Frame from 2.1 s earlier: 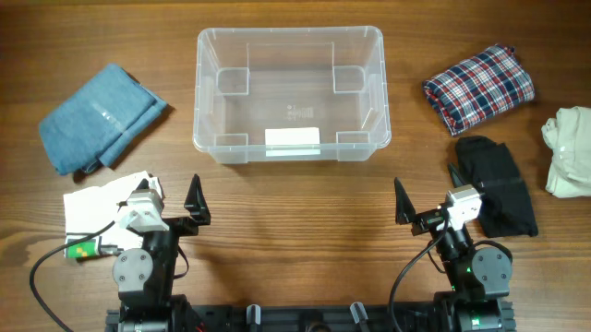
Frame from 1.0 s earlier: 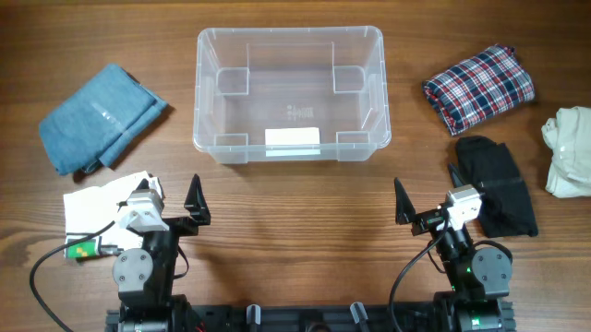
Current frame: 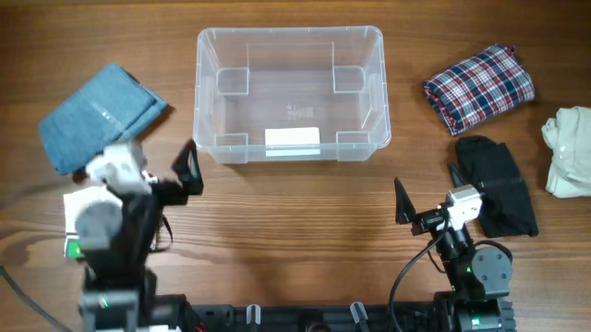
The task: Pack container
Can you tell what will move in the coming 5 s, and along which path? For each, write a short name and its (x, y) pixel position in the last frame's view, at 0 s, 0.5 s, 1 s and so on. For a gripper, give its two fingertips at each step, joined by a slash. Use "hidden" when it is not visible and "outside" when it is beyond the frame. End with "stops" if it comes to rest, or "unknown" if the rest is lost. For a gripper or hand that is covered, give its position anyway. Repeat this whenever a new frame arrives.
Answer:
folded blue jeans: (102, 118) (102, 118) (102, 118) (102, 118) (99, 117) (94, 113) (93, 111) (91, 108) (104, 97) (159, 58) (281, 56)
robot's left gripper: (141, 146)/(191, 143) (101, 102)/(159, 94) (108, 104)/(156, 107) (99, 115)/(144, 122) (98, 117)/(142, 123) (97, 125)/(141, 120) (107, 115)/(142, 121) (121, 109)/(122, 109) (122, 90)/(123, 90) (144, 52)/(146, 52) (283, 60)/(284, 61)

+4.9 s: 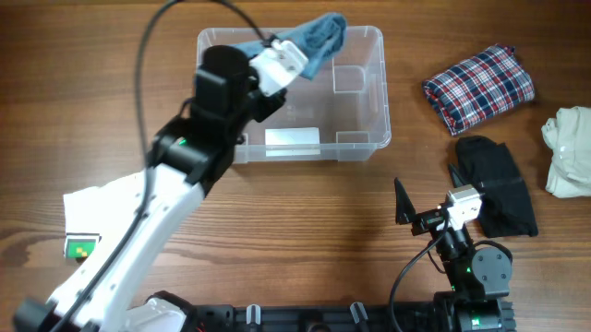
folded blue jeans: (286, 52) (267, 71) (270, 86) (277, 100) stops
white printed shirt: (112, 215) (112, 215) (112, 215) (112, 215) (112, 215) (112, 215) (112, 215) (108, 216) (115, 177) (195, 60) (354, 75)
robot's left gripper: (271, 56)/(272, 57) (283, 61)/(283, 62) (285, 51)/(295, 88) (218, 91)/(266, 113) (134, 204)/(185, 188) (128, 216)/(171, 192) (138, 217)/(178, 195) (127, 215)/(149, 199) (123, 155)/(123, 155) (222, 40)/(223, 40) (347, 62)/(347, 62)

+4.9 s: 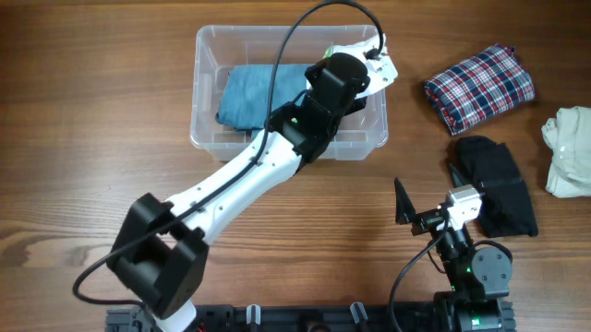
white printed shirt: (354, 74) (357, 78) (356, 92) stops
folded plaid garment: (478, 89) (478, 89) (478, 89) (478, 89) (478, 89) (478, 89) (478, 89) (481, 86) (485, 81) (489, 76) (354, 63)
robot's left gripper: (348, 60)/(349, 60) (352, 67)/(352, 68) (340, 52)/(381, 64) (223, 36)/(278, 47) (46, 131)/(96, 101) (53, 131)/(101, 101) stops
robot's right gripper: (398, 179)/(447, 165) (398, 179)/(447, 165) (398, 179)/(447, 165) (398, 179)/(447, 165) (398, 179)/(447, 165) (399, 177)/(451, 160) (389, 83)/(435, 71) (478, 81)/(503, 112) (478, 89)/(492, 119) (486, 90)/(487, 91) (400, 43)/(402, 41)

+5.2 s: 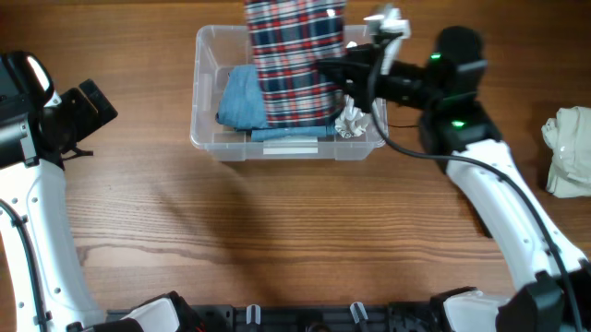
folded plaid garment: (296, 58) (269, 67) (251, 75) (249, 83) (247, 91) stops
folded black garment: (496, 187) (496, 187) (496, 187) (496, 187) (496, 187) (496, 187) (496, 187) (496, 187) (496, 187) (489, 180) (478, 157)
robot's right gripper: (324, 60)/(326, 58) (266, 63)/(267, 62) (258, 80)/(259, 79) (235, 95)/(260, 90) (269, 88)/(306, 76) (227, 89)/(237, 84) (274, 27)/(317, 16) (541, 96)/(578, 138) (539, 179)/(562, 228) (509, 197)/(519, 222) (503, 165)/(503, 165)

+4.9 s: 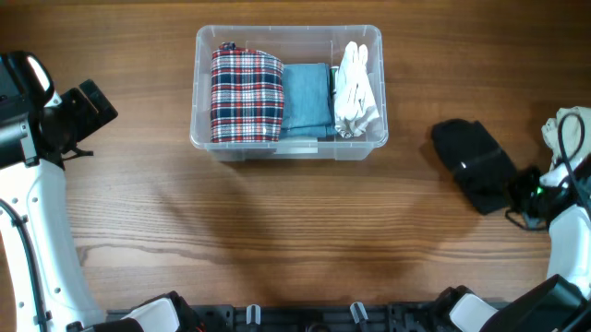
folded black garment: (477, 166) (466, 101) (374, 54) (324, 62) (336, 87) (332, 95) (330, 94) (318, 84) (313, 77) (307, 95) (307, 97)
robot's right gripper: (504, 180)/(504, 180) (506, 63)/(506, 63) (388, 11)/(388, 11) (329, 29)/(329, 29) (288, 36)/(318, 62) (335, 77)/(385, 82) (348, 103)/(373, 101) (331, 80)/(332, 80) (322, 64)/(323, 65) (294, 89)/(325, 124) (312, 109)/(319, 107)

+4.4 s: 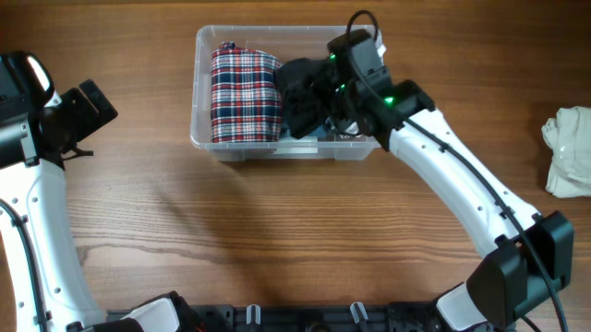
folded cream garment: (572, 152) (572, 152) (572, 152) (572, 152) (572, 152) (572, 152) (571, 153) (522, 67) (377, 55) (305, 68) (324, 63)
robot's right gripper: (303, 77)/(327, 107) (300, 117)/(330, 114) (310, 124)/(311, 124) (379, 35)/(430, 44) (584, 120)/outside (577, 156)/(589, 197) (562, 177)/(565, 191) (567, 115)/(567, 117) (344, 88)/(346, 86) (336, 84)/(338, 83) (341, 99)/(363, 85)

